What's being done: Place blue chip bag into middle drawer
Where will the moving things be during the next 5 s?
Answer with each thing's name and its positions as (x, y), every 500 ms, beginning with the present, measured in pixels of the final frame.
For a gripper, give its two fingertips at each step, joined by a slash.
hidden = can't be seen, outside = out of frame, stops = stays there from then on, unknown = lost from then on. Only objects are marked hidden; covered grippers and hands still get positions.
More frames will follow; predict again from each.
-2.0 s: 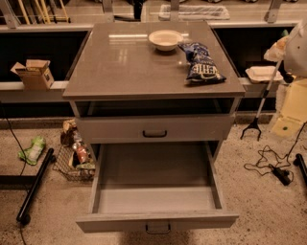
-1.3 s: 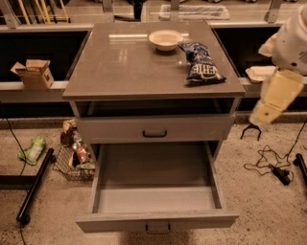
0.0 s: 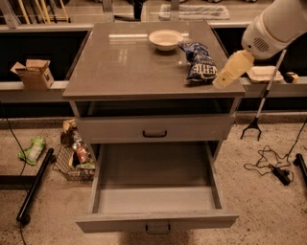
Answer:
robot gripper: (215, 86)/(244, 36) (208, 81)/(237, 35) (200, 76)/(230, 33) (192, 71)/(222, 31) (185, 68)/(214, 27) (182, 68)/(209, 24) (179, 69)/(207, 23) (185, 69)/(200, 47) (192, 67)/(198, 56) (198, 64)/(201, 57) (204, 61)/(207, 56)

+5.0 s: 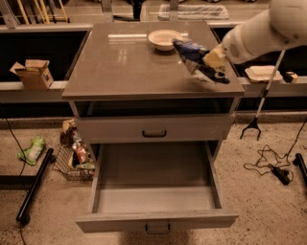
blue chip bag: (201, 62) (206, 70) (209, 81) (214, 97) (220, 113) (222, 130) (214, 149) (204, 169) (200, 176) (192, 178) (188, 181)
robot gripper: (204, 61)/(207, 56) (211, 69)/(214, 63) (216, 80)/(219, 73) (224, 95)/(227, 88) (231, 112)/(234, 104) (233, 130)/(236, 121) (225, 150)/(227, 141) (214, 170)/(215, 161) (209, 176)/(210, 168) (201, 179)/(202, 171) (195, 181)/(197, 174)

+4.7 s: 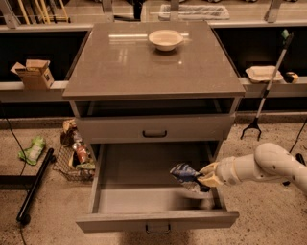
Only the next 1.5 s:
blue chip bag: (190, 178) (186, 182) (184, 188) (183, 192)
robot gripper: (198, 179)/(200, 172) (194, 182)/(196, 175) (191, 187)/(193, 175) (189, 191)/(192, 173)

